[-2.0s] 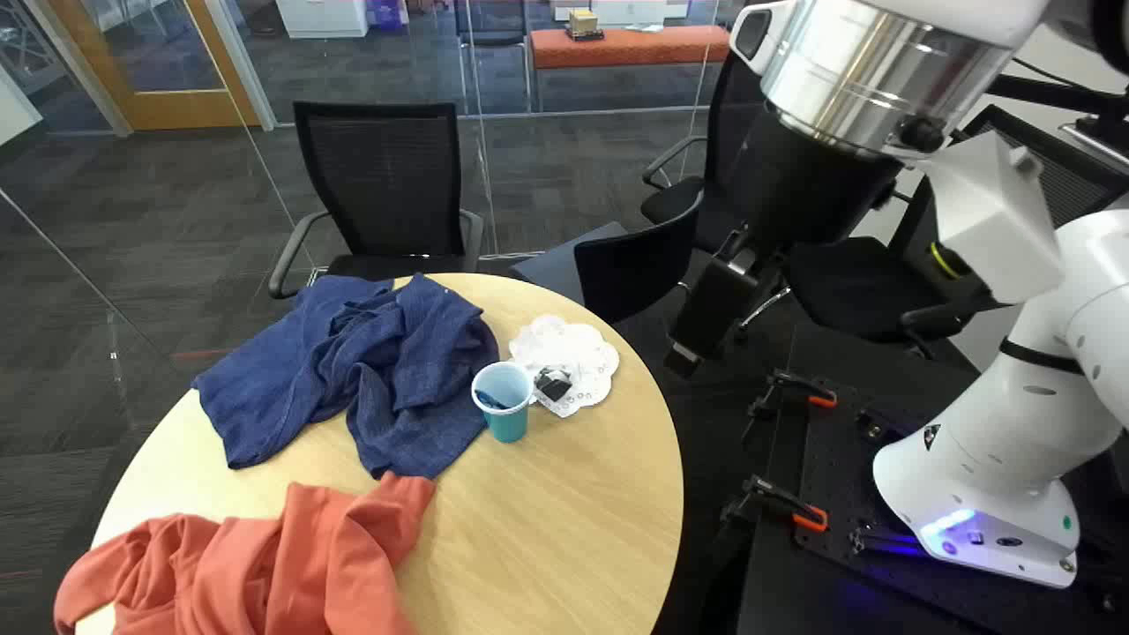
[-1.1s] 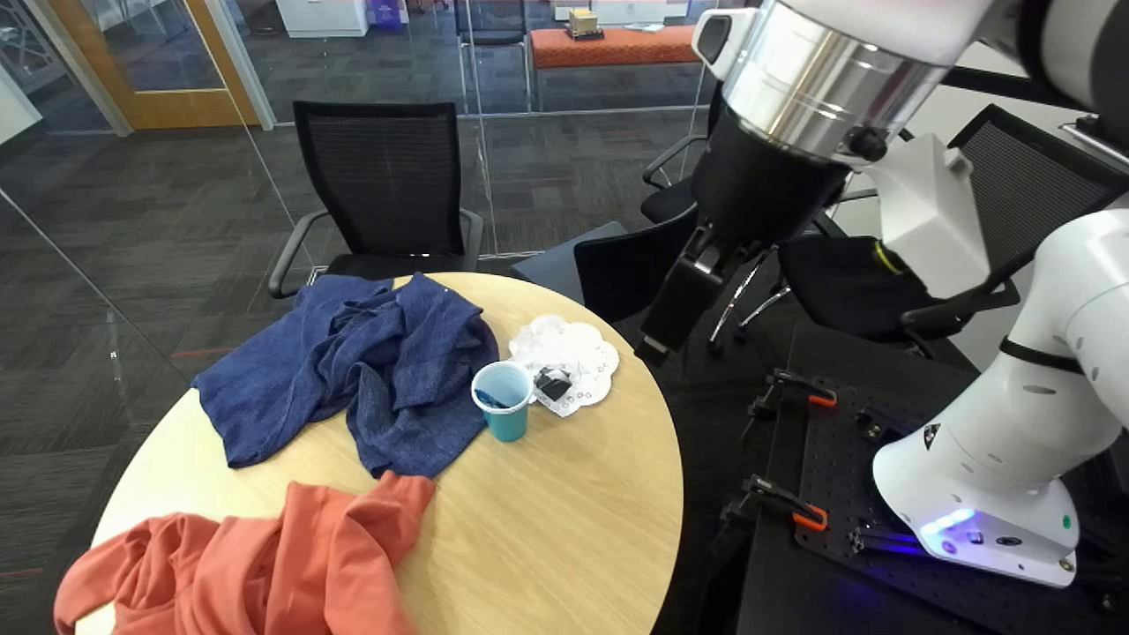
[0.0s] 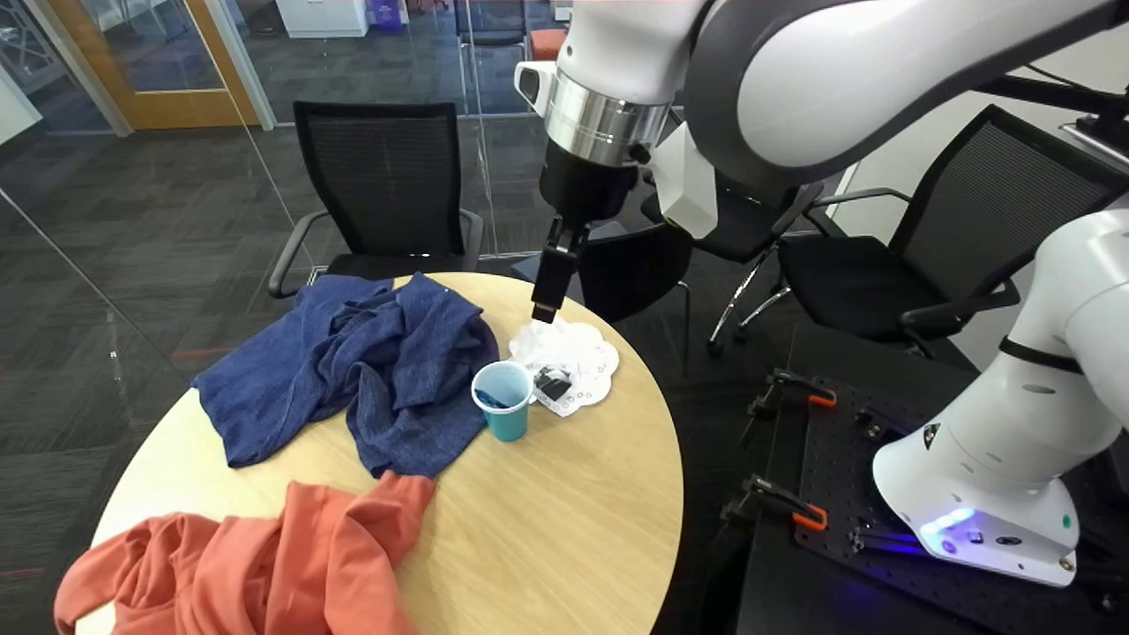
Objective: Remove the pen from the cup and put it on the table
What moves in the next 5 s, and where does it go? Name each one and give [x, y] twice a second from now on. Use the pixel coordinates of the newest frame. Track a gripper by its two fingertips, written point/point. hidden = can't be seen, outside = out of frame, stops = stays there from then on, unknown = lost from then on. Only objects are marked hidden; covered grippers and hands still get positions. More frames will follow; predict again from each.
gripper: [558, 262]/[541, 315] [555, 262]/[539, 315] [542, 279]/[528, 332] [529, 303]/[521, 353] [517, 317]/[514, 366] [515, 319]/[512, 368] [516, 322]/[513, 370] [507, 330]/[508, 376] [502, 352]/[504, 378] [502, 360]/[503, 384] [501, 373]/[502, 394]

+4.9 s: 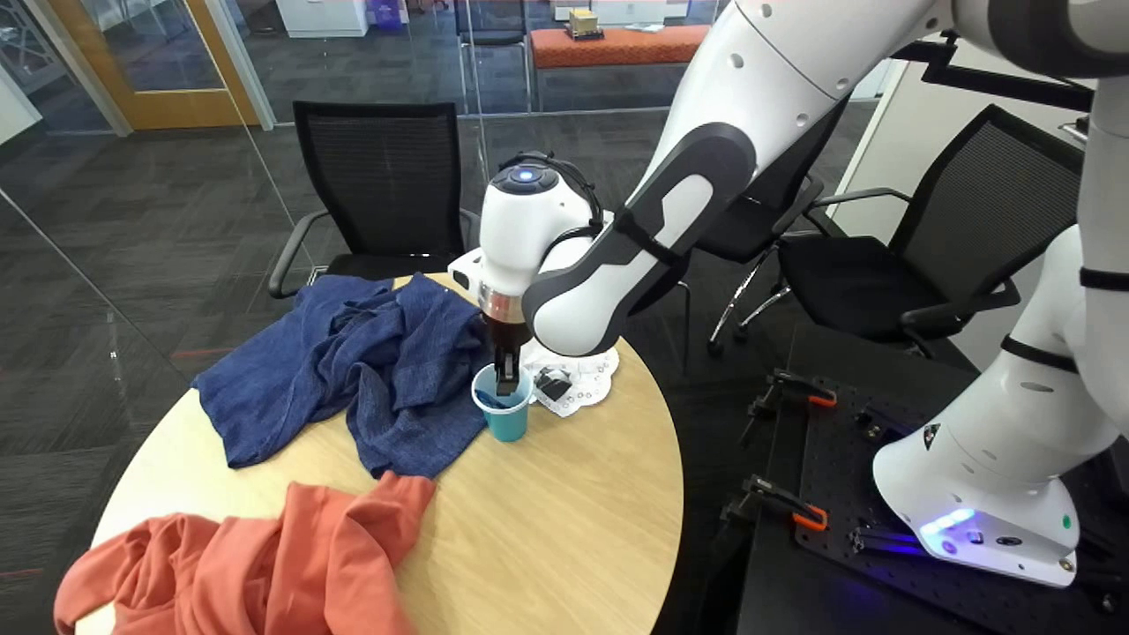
blue pen: [497, 404] [497, 404] [497, 404] [497, 400] [497, 390] [497, 379] [506, 377] [524, 400] [552, 460] [559, 497] [550, 519]
gripper: [501, 370]/[502, 392] [498, 380]/[499, 399] [494, 382]/[495, 403] [490, 391]/[490, 401] [488, 391]/[488, 397] [482, 368]/[482, 374] [487, 342]/[488, 349] [511, 389]/[513, 396] [538, 454]/[541, 461] [546, 491]/[549, 498] [535, 515]/[537, 523]

